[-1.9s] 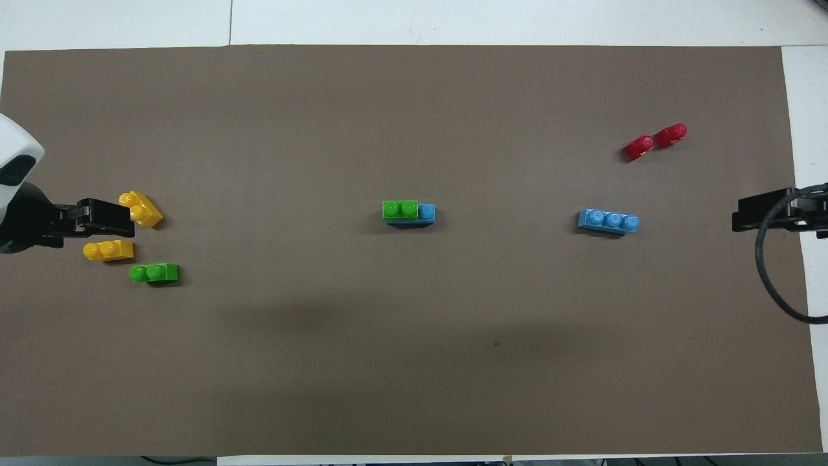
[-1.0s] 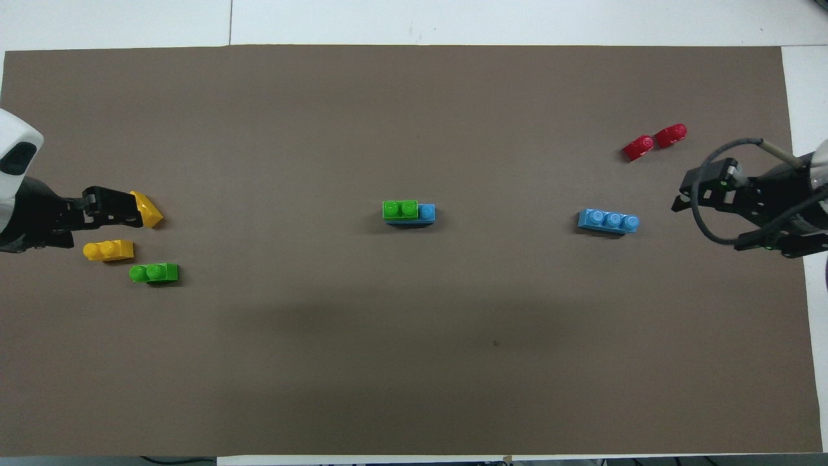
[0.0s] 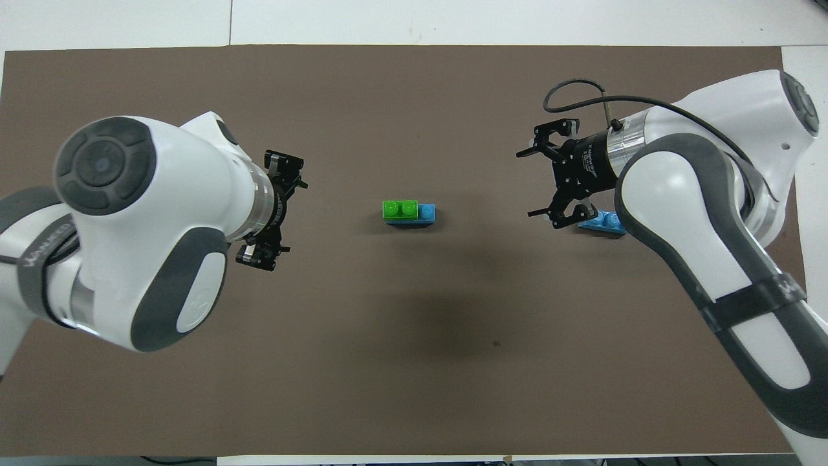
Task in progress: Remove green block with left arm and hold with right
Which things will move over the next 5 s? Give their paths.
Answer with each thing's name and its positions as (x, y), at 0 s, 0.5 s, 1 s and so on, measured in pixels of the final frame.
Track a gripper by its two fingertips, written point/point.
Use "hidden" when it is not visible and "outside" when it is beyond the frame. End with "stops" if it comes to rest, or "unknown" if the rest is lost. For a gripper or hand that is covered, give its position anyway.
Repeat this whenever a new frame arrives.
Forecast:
robot's left gripper: (299, 185)/(282, 243) (348, 178)/(348, 232) (374, 174)/(379, 223) (384, 176)/(392, 224) (387, 189)/(394, 235) (386, 190)/(395, 236) (387, 192)/(396, 237) (388, 193)/(398, 238) (388, 192)/(398, 237) (388, 197)/(395, 227) (389, 200)/(392, 218)
robot's right gripper: (531, 211)/(520, 157) (492, 209)/(488, 163) (467, 226)/(464, 182) (449, 233)/(448, 187) (443, 231)/(443, 186) (429, 233)/(430, 188) (426, 231)/(428, 187) (424, 228)/(426, 191) (421, 219)/(421, 202) stops

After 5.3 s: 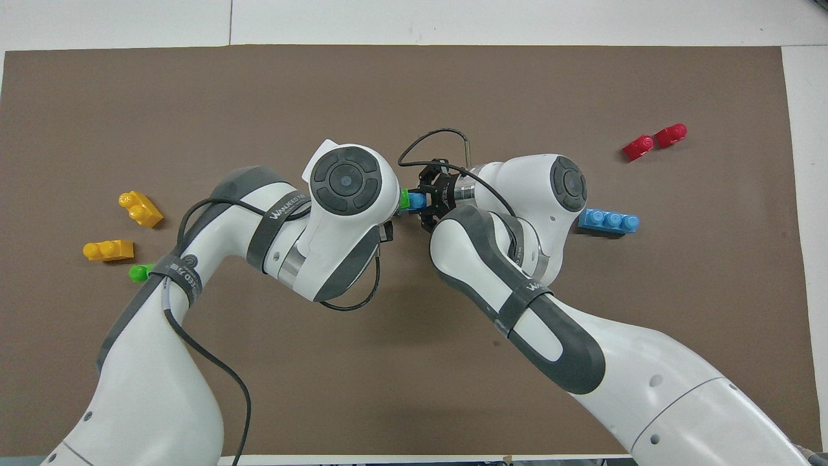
green block: (392, 199) (344, 186) (280, 200) (213, 221) stops
long blue block: (406, 203) (465, 180) (545, 166) (581, 172) (588, 175) (582, 169) (572, 163) (568, 160) stops
robot's left gripper: (380, 193)/(383, 211) (335, 179)/(340, 200) (261, 183)/(259, 203) (204, 207)/(195, 224) (207, 212)/(195, 225) (213, 211)/(201, 223) (220, 201)/(187, 228) (193, 166)/(150, 196) (138, 192)/(75, 209) (123, 216)/(55, 229) (124, 220)/(55, 227)
robot's right gripper: (414, 210)/(413, 194) (474, 183)/(470, 166) (579, 164)/(571, 147) (594, 174)/(586, 159) (600, 177)/(592, 163) (593, 171)/(588, 155) (582, 167)/(578, 151) (577, 166)/(575, 150) (576, 167)/(575, 151) (581, 176)/(579, 136) (615, 177)/(605, 125)

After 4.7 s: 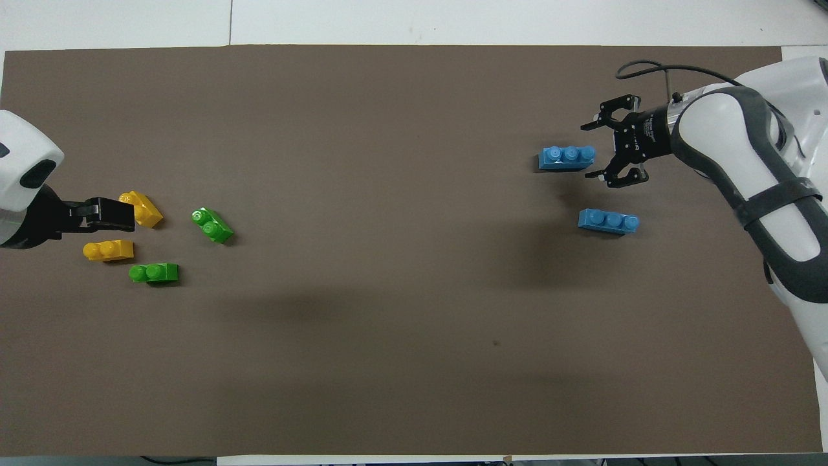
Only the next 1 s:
robot's right gripper: (588, 173)/(584, 130) (641, 185)/(623, 130) (719, 195)/(671, 153)

